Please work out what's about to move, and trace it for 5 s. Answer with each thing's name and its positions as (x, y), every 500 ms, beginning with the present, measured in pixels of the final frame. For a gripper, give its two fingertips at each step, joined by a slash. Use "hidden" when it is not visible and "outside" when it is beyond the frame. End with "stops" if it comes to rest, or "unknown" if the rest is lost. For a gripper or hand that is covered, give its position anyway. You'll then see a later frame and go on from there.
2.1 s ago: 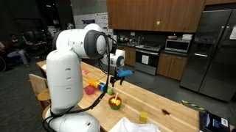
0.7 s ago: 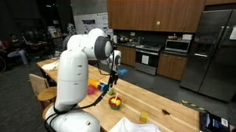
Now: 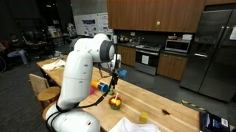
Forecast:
green ball: (111, 92) (110, 92) (110, 92) (110, 92) (110, 92) (109, 91) (109, 91) (107, 90) (106, 90) (106, 90) (108, 91)
gripper: (116, 85)/(114, 88) (114, 85)/(111, 88) (114, 85)/(111, 89) (113, 85)/(111, 88) (113, 85)/(111, 88) (112, 86)/(109, 89) (110, 86)/(106, 89) (108, 88)/(104, 91) (107, 88)/(103, 90) (106, 87)/(101, 90) (104, 88)/(99, 90)

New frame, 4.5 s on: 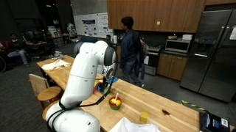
green ball: (106, 90) (108, 91) (109, 92) (107, 93) (106, 92) (105, 91) (105, 88) (105, 85) (106, 84) (107, 87) (108, 91)
gripper: (106, 87)/(101, 90) (104, 87)/(99, 90) (108, 89)/(103, 92) (109, 91)/(103, 94) (108, 92)/(104, 94) (107, 90)/(104, 92) (107, 87)/(103, 89) (107, 84)/(104, 86) (109, 83)/(105, 85) (110, 86)/(105, 88) (112, 91)/(106, 93)

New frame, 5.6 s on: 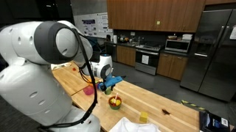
green ball: (108, 91) (112, 90) (120, 92) (121, 91) (122, 91) hidden hidden hidden hidden hidden hidden
gripper: (112, 91)/(106, 93) (114, 90)/(108, 92) (123, 93)/(116, 93) (123, 93)/(116, 93) (124, 92)/(117, 91) (135, 97)/(128, 94) (147, 108)/(141, 102) (147, 109)/(142, 103) stops

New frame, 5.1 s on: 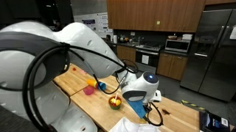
gripper: (145, 110)/(139, 104) (139, 127)/(133, 118) (140, 129)/(134, 120) outside/(137, 125) outside/(134, 127) outside/(133, 128) outside/(133, 126) outside/(137, 123) (151, 111)/(140, 105) (145, 97)/(135, 93) (145, 97)/(135, 93)

